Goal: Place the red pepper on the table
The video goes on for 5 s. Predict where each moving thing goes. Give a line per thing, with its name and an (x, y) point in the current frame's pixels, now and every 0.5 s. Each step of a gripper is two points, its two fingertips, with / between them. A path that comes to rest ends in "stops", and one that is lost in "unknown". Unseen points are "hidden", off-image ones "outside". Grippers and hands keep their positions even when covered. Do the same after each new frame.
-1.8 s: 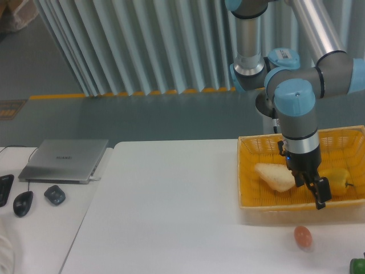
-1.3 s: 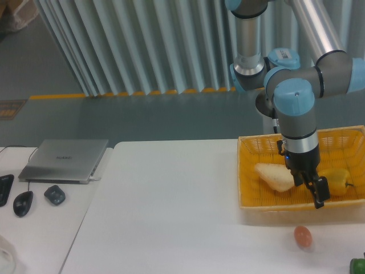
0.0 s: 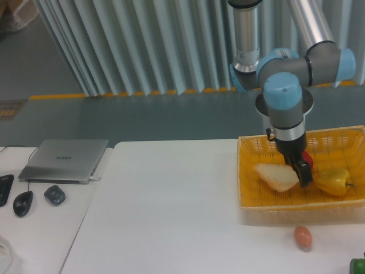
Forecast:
red pepper: (301, 159) (301, 159) (301, 159) (301, 159) (301, 159) (301, 159) (301, 159) (301, 159) (303, 157) (306, 155) (309, 153)
gripper: (305, 185)/(290, 164) (289, 179)/(288, 154) (288, 165)/(292, 140) (290, 164)/(299, 139) (295, 159)/(304, 133) (294, 161)/(303, 136) (293, 164)/(302, 139) (293, 168)/(301, 143) (297, 164)/(301, 151) (301, 159)/(304, 148) (303, 155)/(306, 143)

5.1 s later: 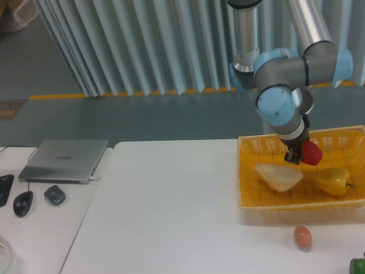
red pepper: (309, 152) (288, 159) (256, 166) (225, 174) (214, 174) (217, 174) (219, 176) (219, 177) stops
gripper: (302, 155)/(305, 144) (289, 164)/(289, 152) (257, 179)/(254, 168) (222, 177)/(218, 167) (212, 179)/(207, 169) (218, 179)/(214, 169) (216, 181)/(212, 171) (217, 182)/(212, 172) (216, 184)/(211, 174) (218, 186)/(213, 174) (219, 189)/(209, 167)

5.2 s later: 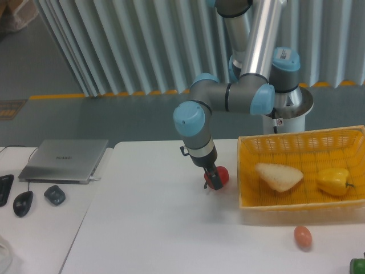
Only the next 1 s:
gripper: (219, 188)/(209, 167) (225, 189)/(213, 169) (226, 183)/(215, 164)

